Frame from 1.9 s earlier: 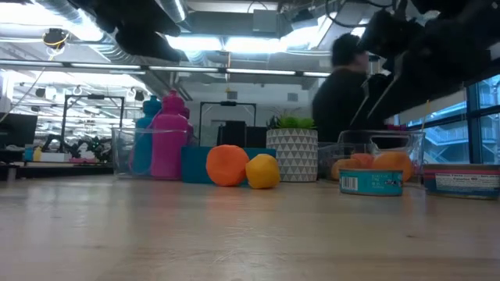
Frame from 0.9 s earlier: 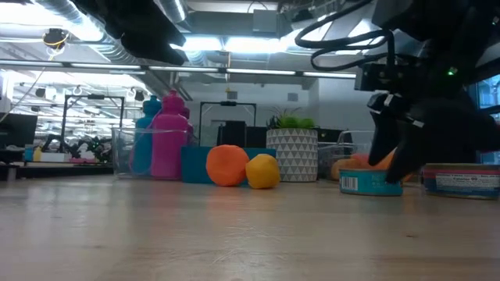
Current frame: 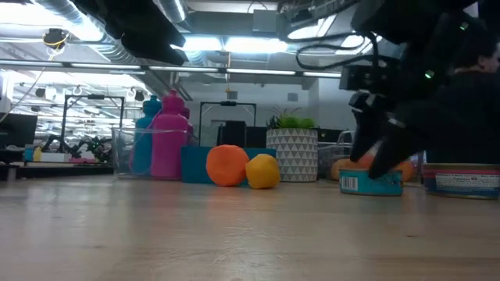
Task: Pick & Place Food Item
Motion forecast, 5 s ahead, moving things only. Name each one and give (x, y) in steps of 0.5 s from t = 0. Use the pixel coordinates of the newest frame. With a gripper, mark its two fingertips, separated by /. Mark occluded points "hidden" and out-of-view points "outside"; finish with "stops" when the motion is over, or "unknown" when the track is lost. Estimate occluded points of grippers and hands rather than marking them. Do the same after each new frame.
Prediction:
small teal can: (371, 182) (371, 182) (371, 182) (371, 182) (371, 182) (370, 182) (356, 181) (349, 173) (350, 157) (330, 118) (313, 95)
robot's left gripper: (184, 61)/(182, 41) (183, 62)/(180, 43) (180, 67)/(176, 51) (179, 67)/(175, 51) (179, 67)/(175, 51) (178, 68)/(175, 51) (178, 68)/(175, 51) (178, 68)/(178, 51) (178, 68)/(178, 52) (184, 88)/(198, 62) (215, 79)/(226, 37)
robot's right gripper: (370, 177)/(353, 162) (338, 171)/(322, 154) (367, 177)/(351, 160) (376, 198)/(359, 174) (375, 198)/(361, 176) (369, 189)/(364, 181) (364, 183)/(363, 183) (356, 164)/(356, 164) (361, 158)/(361, 158) (338, 114)/(338, 114) (317, 81)/(317, 81)

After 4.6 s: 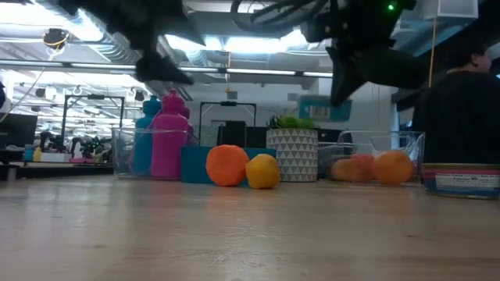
small teal can: (325, 108) (310, 92) (295, 76) (293, 73) (292, 73) (292, 73) (291, 74) (285, 74) (265, 70) (247, 86) (239, 126)
robot's left gripper: (193, 84)/(206, 51) (222, 84)/(233, 41) (253, 94)/(261, 47) (276, 88)/(284, 40) (276, 87)/(283, 47) (278, 75)/(281, 61) (278, 75)/(280, 61) (273, 77)/(274, 65) (255, 72)/(256, 62) (235, 79)/(239, 74) (232, 123)/(237, 122)
robot's right gripper: (335, 105)/(335, 105) (311, 75)/(311, 75) (306, 73)/(306, 73) (302, 74)/(302, 74) (302, 73)/(302, 73) (302, 73)/(302, 73) (302, 75)/(300, 73) (306, 54)/(299, 42) (347, 24)/(350, 17) (365, 59)/(368, 52) (362, 63)/(366, 55)

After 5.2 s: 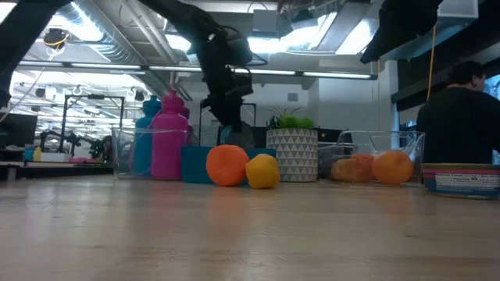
small teal can: (237, 138) (236, 151) hidden hidden hidden hidden hidden hidden hidden hidden hidden
robot's left gripper: (233, 131)/(237, 131) (235, 144)/(238, 144) (233, 145)/(236, 145) (237, 150)/(240, 149) (237, 149)/(240, 149) (236, 149)/(240, 150) (237, 136)/(242, 141) (246, 117)/(254, 120) (259, 76)/(267, 70) (261, 61)/(265, 49) (261, 48)/(261, 35)
robot's right gripper: (362, 63)/(367, 56) (362, 63)/(367, 56) (362, 63)/(367, 56) (361, 62)/(366, 55) (361, 62)/(366, 54) (364, 72)/(369, 63) (364, 75)/(369, 65) (358, 72)/(365, 60) (356, 75)/(364, 69) (358, 63)/(354, 75) (346, 36)/(343, 53)

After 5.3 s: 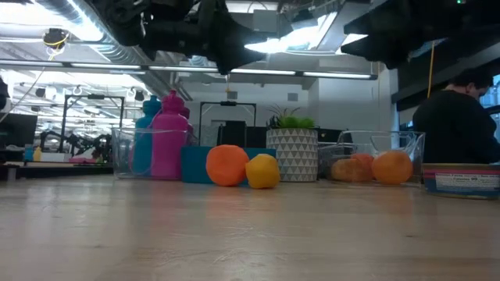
blue and red can: (462, 181) (462, 181) (462, 181) (461, 181) (460, 180) (456, 180) (453, 177) (464, 167) (465, 167) (464, 166) (460, 165)
robot's right gripper: (343, 32)/(341, 51) (373, 64)/(366, 75) (450, 136)/(434, 131) (497, 183)/(473, 163) (492, 195)/(467, 170) (484, 192)/(468, 175) (464, 178)/(464, 178) (479, 181)/(479, 181) (471, 157)/(471, 157) (458, 149)/(458, 149) (438, 78)/(437, 78)

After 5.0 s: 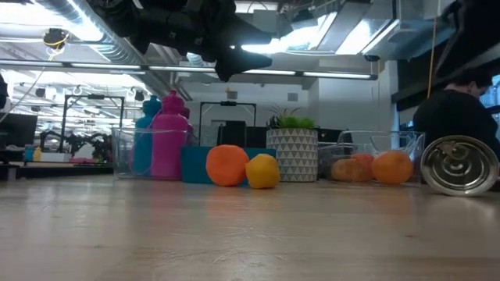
blue and red can: (460, 165) (460, 165) (462, 166) (463, 166) (462, 166) (461, 166) (456, 162) (405, 109) (338, 56) (302, 54) (279, 61)
robot's left gripper: (272, 63)/(270, 44) (272, 63)/(270, 44) (272, 63)/(270, 44) (272, 63)/(270, 45) (271, 64)/(269, 46) (271, 64)/(269, 46) (269, 69)/(268, 51) (262, 62)/(261, 44) (245, 49)/(246, 33) (242, 54)/(240, 37) (242, 61)/(244, 44)
robot's right gripper: (438, 78)/(437, 78) (467, 49)/(463, 61) (467, 85)/(463, 90) (466, 119)/(461, 123) (457, 143)/(454, 145) (462, 159)/(457, 161) (461, 162)/(456, 164) (405, 112)/(399, 121) (341, 35)/(334, 50) (306, 43)/(301, 57) (278, 53)/(273, 66)

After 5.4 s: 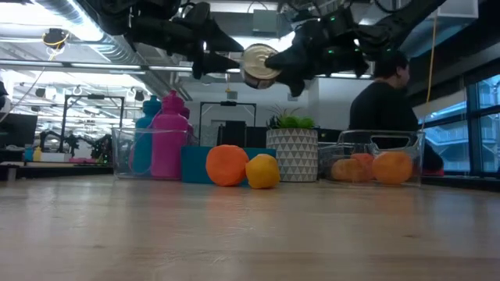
blue and red can: (260, 66) (246, 73) (240, 71) (235, 65) (234, 75) (233, 86) (231, 96) (234, 118) (236, 140) (235, 149) (234, 156)
robot's left gripper: (240, 65)/(244, 50) (227, 68)/(232, 56) (224, 74)/(230, 64) (232, 74)/(236, 62) (234, 69)/(236, 61) (231, 73)/(234, 67) (228, 97)/(231, 92) (232, 122)/(232, 117) (235, 143)/(234, 138) (230, 158)/(229, 153) (232, 160)/(231, 157)
robot's right gripper: (265, 62)/(263, 74) (245, 67)/(242, 79) (243, 61)/(240, 73) (239, 55)/(235, 67) (238, 54)/(234, 68) (252, 31)/(247, 56) (270, 36)/(269, 56) (292, 10)/(291, 29) (322, 33)/(317, 58) stops

